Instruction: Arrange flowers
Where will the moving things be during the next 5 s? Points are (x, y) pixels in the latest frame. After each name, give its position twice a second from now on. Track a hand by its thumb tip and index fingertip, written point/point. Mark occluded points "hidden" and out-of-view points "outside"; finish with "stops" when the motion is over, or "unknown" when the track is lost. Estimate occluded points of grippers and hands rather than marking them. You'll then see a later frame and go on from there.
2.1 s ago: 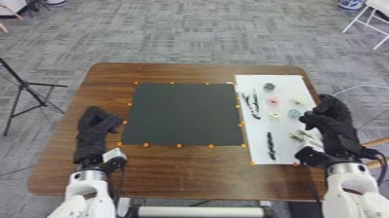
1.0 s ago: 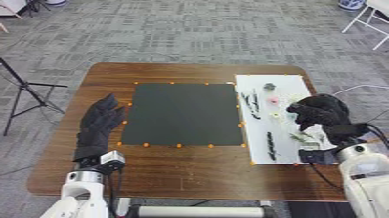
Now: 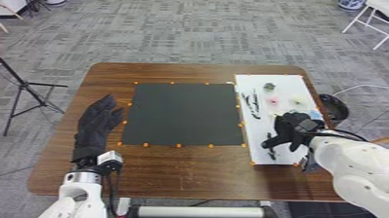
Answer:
short dark green leafy sprig: (271, 146) (271, 146) (272, 145) (272, 145) (272, 145) (272, 145) (272, 145) hidden hidden (261, 146) (261, 146)
left black-gloved robot hand: (123, 108)/(112, 94) (124, 107)/(112, 93) (123, 106)/(111, 92) (126, 97)/(115, 82) (132, 86)/(121, 70) (134, 86)/(123, 68) stops
right black-gloved robot hand: (262, 145)/(276, 128) (262, 153)/(269, 139) (263, 147)/(264, 135) (261, 134)/(262, 123) (259, 121)/(263, 110) (261, 132)/(271, 114) (260, 151)/(267, 136) (267, 151)/(268, 140) (262, 151)/(262, 140) (258, 134)/(259, 124) (253, 137)/(260, 122)

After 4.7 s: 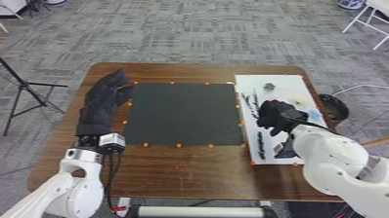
short dark green leafy sprig: (261, 146) (261, 146) (261, 146) (260, 146) (257, 147) (253, 134) (238, 111) (199, 106) (166, 124) (157, 127) (150, 127)
left black-gloved robot hand: (135, 85)/(123, 68) (135, 85)/(123, 68) (135, 86)/(123, 69) (135, 86)/(123, 69) (134, 87)/(123, 70) (135, 87)/(123, 70) (145, 80)/(134, 62) (165, 57)/(156, 37) (173, 29)/(163, 6) (177, 38)/(167, 17) (178, 37)/(167, 15)
right black-gloved robot hand: (258, 124)/(260, 114) (250, 147)/(260, 128) (252, 142)/(258, 127) (253, 142)/(256, 130) (249, 144)/(251, 134) (246, 130)/(249, 121) (232, 105)/(235, 97) (193, 100)/(197, 92) (163, 119)/(165, 111) (153, 124)/(156, 116) (145, 125)/(149, 118)

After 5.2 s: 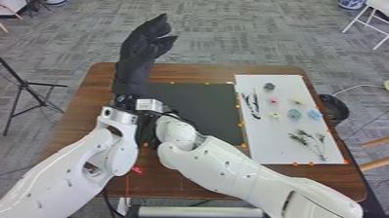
branched light green sprig: (308, 144) (308, 144) (308, 144) (308, 144) hidden (308, 144) (308, 144) (310, 144) (289, 136) (253, 123) (217, 109)
left black-gloved robot hand: (178, 36)/(167, 14) (177, 35)/(165, 13) (179, 35)/(166, 13) (176, 44)/(164, 22) (160, 79)/(151, 60) (154, 90)/(146, 73) (149, 94)/(140, 78) (148, 94)/(138, 78) (142, 95)/(132, 78) (133, 95)/(122, 78) (123, 95)/(112, 79)
right black-gloved robot hand: (142, 125)/(146, 118) (140, 126)/(145, 118) (144, 124)/(151, 114) (175, 108)/(187, 97) (265, 91)/(276, 78) (308, 117)/(318, 103) (321, 146)/(335, 131) (316, 153)/(327, 141) (293, 142)/(300, 132) (256, 128)/(262, 119) (220, 114)/(225, 106)

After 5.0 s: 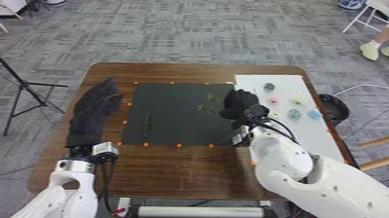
branched light green sprig: (217, 109) (191, 121) (179, 126) (177, 126) stops
left black-gloved robot hand: (123, 95)/(112, 79) (118, 112)/(107, 96) (118, 116)/(108, 100) (120, 114)/(110, 98) (120, 115)/(109, 99) (119, 115)/(108, 100) (117, 116)/(106, 100) (117, 115)/(106, 100) (117, 114)/(105, 99) (115, 116)/(103, 100) (126, 108)/(114, 93)
right black-gloved robot hand: (220, 114)/(225, 106) (191, 124)/(194, 116) (178, 129)/(180, 121) (177, 128)/(181, 119) (176, 119)/(186, 109) (179, 116)/(188, 106) (186, 133)/(187, 123) (179, 140)/(177, 130) (176, 140)/(174, 131) (228, 110)/(241, 96) (243, 101)/(260, 85)

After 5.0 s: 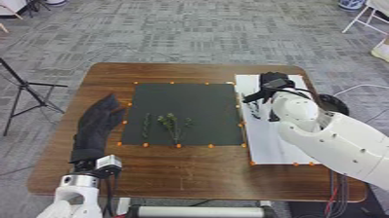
forked dark green sprig: (252, 105) (252, 105) (249, 106) (246, 107) (237, 106) (230, 110) (221, 117) (211, 124) (205, 128) stops
right black-gloved robot hand: (243, 101)/(260, 85) (241, 110)/(254, 95) (240, 115)/(249, 101) (241, 116)/(245, 105) (240, 109)/(244, 100) (225, 105)/(232, 96) (216, 115)/(221, 106) (209, 129)/(211, 119) (204, 137)/(206, 127) (207, 127)/(210, 116) (216, 126)/(215, 116)

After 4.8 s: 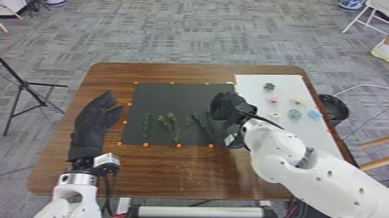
right black-gloved robot hand: (214, 117)/(211, 110) (218, 138)/(220, 125) (216, 139)/(215, 128) (210, 141)/(208, 131) (207, 142)/(205, 131) (207, 140)/(201, 130) (199, 144)/(182, 135) (201, 148)/(184, 143) (208, 145)/(192, 142) (215, 145)/(200, 140) (207, 142)/(193, 138)

